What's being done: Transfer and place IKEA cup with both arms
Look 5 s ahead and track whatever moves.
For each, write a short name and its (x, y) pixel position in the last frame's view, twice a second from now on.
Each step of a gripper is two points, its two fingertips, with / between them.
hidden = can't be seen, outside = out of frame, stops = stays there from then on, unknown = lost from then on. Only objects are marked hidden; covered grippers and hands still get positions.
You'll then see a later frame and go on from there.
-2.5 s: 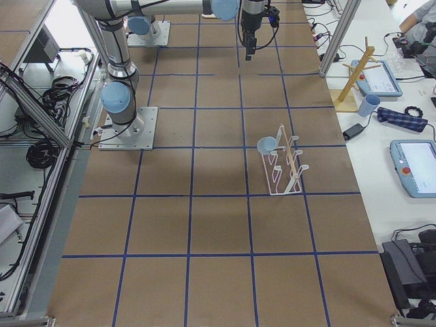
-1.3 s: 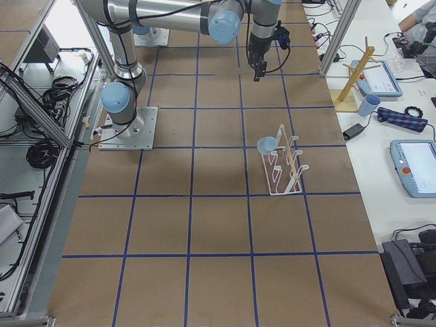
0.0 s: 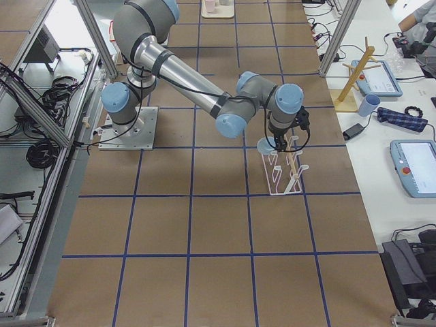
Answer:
light blue cup: (267, 145) (267, 145) (267, 145) (267, 145) (267, 145) (267, 145) (267, 145) (267, 145) (268, 144) (268, 137) (268, 130)
robot's left gripper: outside outside outside outside outside outside outside/(216, 2) outside/(215, 4) outside/(217, 4) (220, 1)/(221, 4) outside
robot's right gripper: (271, 128)/(277, 148) (268, 130)/(274, 150) (266, 130)/(271, 150) (266, 131)/(269, 151) (268, 131)/(268, 151) (268, 131)/(267, 151) (267, 133)/(267, 153) (268, 135)/(268, 154) (269, 137)/(269, 152) (271, 133)/(271, 148) (271, 121)/(273, 135)

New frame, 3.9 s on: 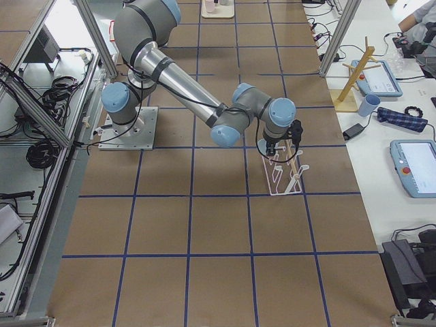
light blue cup: (268, 146) (268, 138) (268, 131) (264, 104) (256, 57) (249, 23) hidden hidden hidden hidden hidden
robot's left gripper: outside/(216, 4) outside/(220, 4) (226, 0)/outside outside (229, 0)/outside outside outside outside outside outside outside
robot's right gripper: (269, 136)/(268, 152) (270, 135)/(271, 149) (271, 123)/(273, 137) (268, 102)/(271, 116) (256, 46)/(264, 60) (238, 12)/(250, 23) outside/(240, 3) outside outside outside outside

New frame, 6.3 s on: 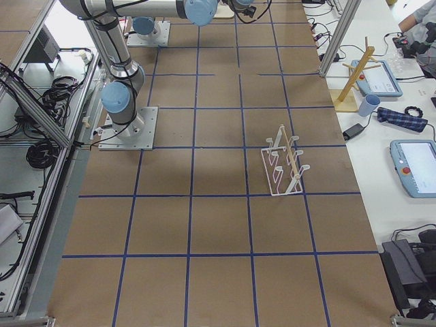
robot's left gripper: outside outside outside outside outside outside outside (230, 0)/(229, 1) (228, 2)/(228, 2) (226, 5)/(226, 5) (225, 3)/(224, 6)
robot's right gripper: (226, 2)/(244, 13) (232, 28)/(251, 38) (245, 48)/(261, 59) (248, 49)/(257, 61) (257, 48)/(261, 60) stops

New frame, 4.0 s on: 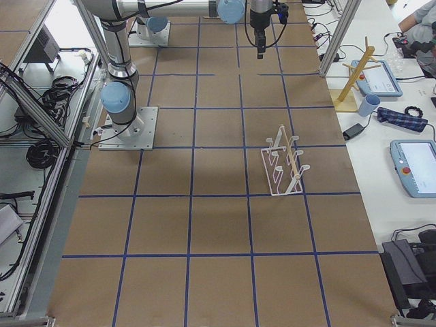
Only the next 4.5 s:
robot's left gripper: (228, 2)/(228, 3) (226, 5)/(226, 5) (225, 3)/(224, 6) outside/(225, 1) outside outside outside outside stops
robot's right gripper: (258, 46)/(260, 59) (258, 46)/(260, 59) (257, 46)/(260, 59) (257, 46)/(260, 59) (258, 46)/(260, 59) (258, 47)/(260, 60) (258, 47)/(259, 60) (255, 44)/(256, 57) (243, 43)/(243, 56) (242, 41)/(242, 55)

